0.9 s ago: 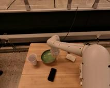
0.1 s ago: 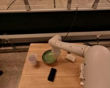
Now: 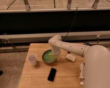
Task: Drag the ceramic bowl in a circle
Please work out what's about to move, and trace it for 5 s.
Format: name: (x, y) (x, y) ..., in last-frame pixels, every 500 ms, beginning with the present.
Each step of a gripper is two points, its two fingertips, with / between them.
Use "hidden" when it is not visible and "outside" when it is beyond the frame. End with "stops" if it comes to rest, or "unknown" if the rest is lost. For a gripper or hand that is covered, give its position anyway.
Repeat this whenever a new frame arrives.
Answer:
green ceramic bowl: (49, 57) (49, 57) (49, 57) (49, 57) (49, 57) (50, 57) (50, 56) (51, 56) (52, 55) stops
robot's right gripper: (57, 58)/(56, 58) (57, 58)/(56, 58) (56, 59)/(56, 58) (57, 59)/(56, 58) (57, 59)/(56, 58) (57, 58)/(56, 58) (58, 58)/(57, 58) (58, 58)/(58, 58) (59, 58)/(58, 58) stops

